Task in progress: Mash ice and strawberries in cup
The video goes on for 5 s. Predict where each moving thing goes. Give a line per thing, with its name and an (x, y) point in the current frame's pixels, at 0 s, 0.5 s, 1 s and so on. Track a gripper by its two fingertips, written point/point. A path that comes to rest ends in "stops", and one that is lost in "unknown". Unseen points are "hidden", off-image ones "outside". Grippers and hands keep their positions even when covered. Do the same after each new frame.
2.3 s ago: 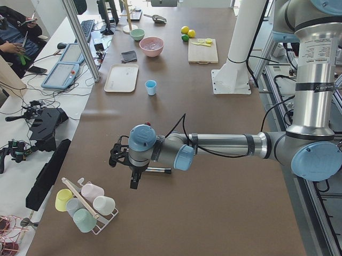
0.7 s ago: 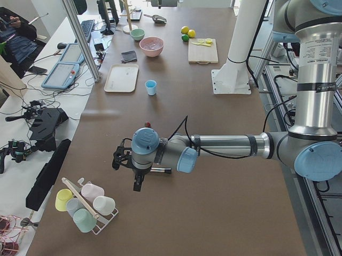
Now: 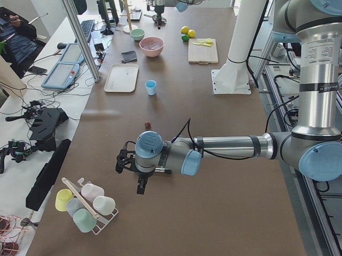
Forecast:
robot's right gripper: (159, 30)/(158, 25) (156, 37)/(156, 33) (154, 42)/(156, 37) (154, 44)/(156, 40) (154, 45)/(155, 41) (153, 47)/(156, 43) (153, 46)/(156, 43) (154, 48)/(156, 44) stops

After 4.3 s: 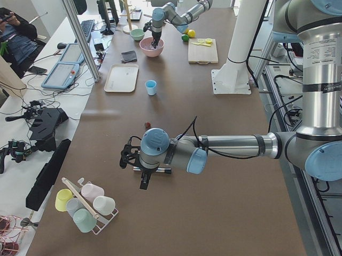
clear ice cube: (153, 47) (150, 47) (148, 47) (146, 51) (146, 61) (147, 72) (150, 79) hidden hidden hidden hidden
robot's right gripper: (155, 49)/(156, 46) (155, 48)/(156, 46) (149, 46)/(151, 44) (146, 52)/(147, 50) (148, 64)/(149, 63) (145, 72)/(147, 71) (150, 81)/(152, 80) (150, 81)/(154, 79) (148, 69)/(153, 65) (151, 49)/(155, 45) (152, 47)/(156, 43)

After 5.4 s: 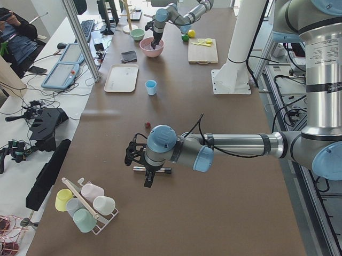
clear ice cube: (156, 49) (156, 49) (156, 49) (151, 46) (151, 56) (151, 69) (151, 82) hidden hidden hidden hidden
robot's right gripper: (154, 49)/(157, 45) (155, 51)/(158, 47) (156, 49)/(158, 48) (152, 46)/(154, 44) (144, 56)/(145, 55) (145, 74)/(146, 72) (150, 83)/(152, 82) (146, 78)/(150, 74) (148, 56)/(153, 52) (151, 44)/(156, 40) (153, 45)/(157, 42)

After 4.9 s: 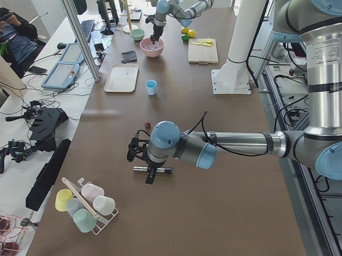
clear ice cube: (157, 49) (157, 49) (157, 49) (157, 49) (157, 49) (152, 50) (145, 52) (146, 66) (147, 80) hidden hidden
robot's left gripper: (148, 179)/(153, 159) (148, 178)/(153, 159) (148, 178)/(153, 159) (148, 178)/(153, 159) (148, 178)/(153, 159) (147, 177)/(153, 158) (148, 177)/(153, 158) (147, 175)/(152, 156) (147, 175)/(152, 156) (146, 174)/(152, 155) (140, 163)/(146, 145)
robot's right gripper: (153, 44)/(157, 41) (155, 47)/(158, 44) (157, 50)/(160, 47) (156, 50)/(159, 48) (157, 51)/(159, 49) (153, 44)/(155, 42) (145, 53)/(146, 51) (143, 69)/(145, 68) (147, 80)/(148, 78) (147, 80)/(149, 77) (146, 51)/(148, 46)

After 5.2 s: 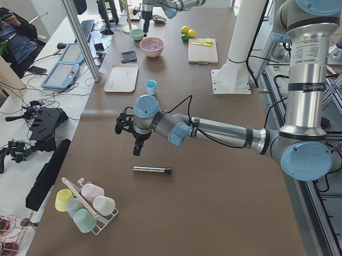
red strawberry: hidden hidden (148, 125) (148, 125) (148, 125) (148, 125) (148, 124) (146, 115) (143, 91) hidden hidden
robot's left gripper: (137, 153)/(143, 136) (140, 128)/(142, 115) (144, 124)/(145, 111) (148, 124)/(149, 112) (147, 128)/(148, 117) (145, 130)/(146, 119) (146, 128)/(147, 121) (144, 123)/(145, 119) (142, 94)/(142, 90) (147, 82)/(146, 78) (147, 84)/(147, 76)
robot's right gripper: (145, 38)/(147, 33) (154, 12)/(154, 8) (170, 3)/outside stops

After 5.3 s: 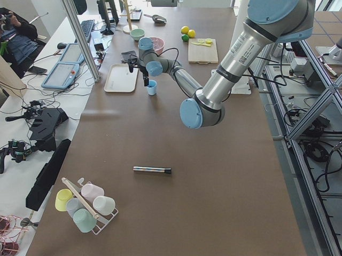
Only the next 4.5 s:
steel muddler with black tip: (152, 170) (152, 170) (152, 170) (152, 170) (152, 170) (152, 170) (152, 166) (151, 162) (141, 139) (122, 99)
robot's left gripper: (146, 87)/(144, 76) (138, 118)/(138, 106) (131, 163)/(134, 148) (133, 176)/(136, 162) (135, 179)/(138, 164) (139, 177)/(141, 162) (142, 175)/(144, 163) (144, 168)/(145, 162) (134, 145)/(136, 140) (114, 100)/(116, 97)

